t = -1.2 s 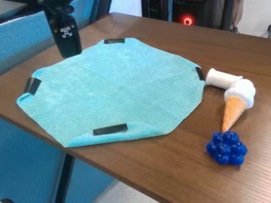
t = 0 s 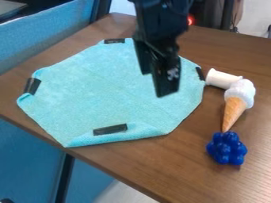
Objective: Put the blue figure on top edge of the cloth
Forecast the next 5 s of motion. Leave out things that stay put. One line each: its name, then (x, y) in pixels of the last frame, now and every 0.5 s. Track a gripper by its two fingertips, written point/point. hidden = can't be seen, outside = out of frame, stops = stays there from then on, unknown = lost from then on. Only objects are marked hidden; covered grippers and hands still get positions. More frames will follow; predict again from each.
blue toy grape cluster: (227, 148) (227, 148) (227, 148) (227, 148) (227, 148) (226, 148) (211, 134) (178, 104) (168, 88) (163, 74) (160, 67)
black robot gripper: (168, 94)/(147, 73) (199, 125)/(174, 99) (223, 140)/(196, 112) (235, 144)/(208, 116) (242, 150)/(215, 122) (241, 157)/(215, 132) (225, 141)/(202, 124) (189, 106)/(170, 95) (179, 86)/(160, 77) (176, 70)/(155, 63) (165, 53)/(142, 47)

